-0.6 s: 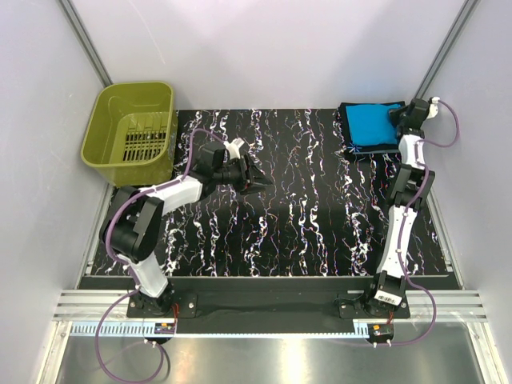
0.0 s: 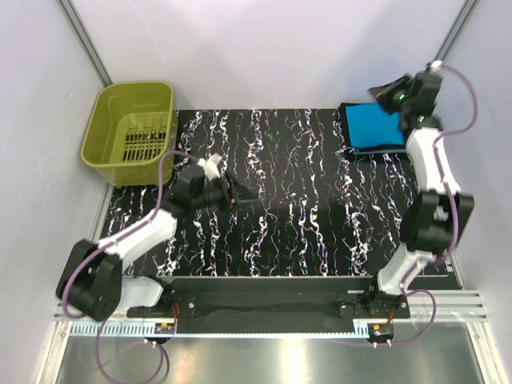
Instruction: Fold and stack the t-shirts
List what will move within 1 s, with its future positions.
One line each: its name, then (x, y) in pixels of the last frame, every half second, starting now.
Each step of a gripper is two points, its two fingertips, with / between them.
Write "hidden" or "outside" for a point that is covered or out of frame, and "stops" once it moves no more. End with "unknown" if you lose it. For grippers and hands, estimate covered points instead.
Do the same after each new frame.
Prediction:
left gripper: (252, 203)/(258, 196) (235, 241)/(240, 233) (228, 220)/(230, 213)
right gripper: (369, 90)/(374, 95) (326, 191)/(330, 196) (318, 223)/(320, 229)

